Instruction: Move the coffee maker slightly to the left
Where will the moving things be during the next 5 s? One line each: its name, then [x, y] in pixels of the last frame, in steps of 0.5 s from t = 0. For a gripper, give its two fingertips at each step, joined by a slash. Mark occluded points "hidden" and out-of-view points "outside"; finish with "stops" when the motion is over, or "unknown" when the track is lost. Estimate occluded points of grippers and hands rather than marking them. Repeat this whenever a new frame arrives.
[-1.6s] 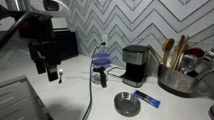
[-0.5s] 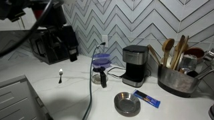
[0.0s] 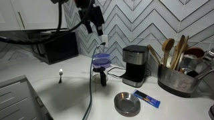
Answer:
gripper: [101, 36]/[91, 34] [123, 31]/[115, 29] [135, 34]/[126, 32] [136, 35]/[128, 33] [139, 44]/[134, 40] [145, 46]/[139, 42] [148, 48]/[141, 44] [150, 49]/[143, 45] [151, 49]/[143, 45] stops

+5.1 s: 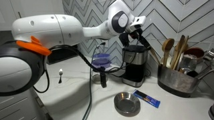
black and silver coffee maker: [134, 65] [133, 66] [132, 66] [131, 66] [130, 67] [129, 67] [128, 67] stops
gripper: [150, 50]/[144, 44] [150, 50]/[144, 46] [147, 48]/[140, 45] [144, 48]/[139, 45] [144, 50]/[139, 46] [145, 52]/[140, 47] [144, 52]/[139, 48] [143, 53]/[138, 48] [142, 50]/[138, 44] [143, 45]/[139, 40] [140, 37]/[134, 34]

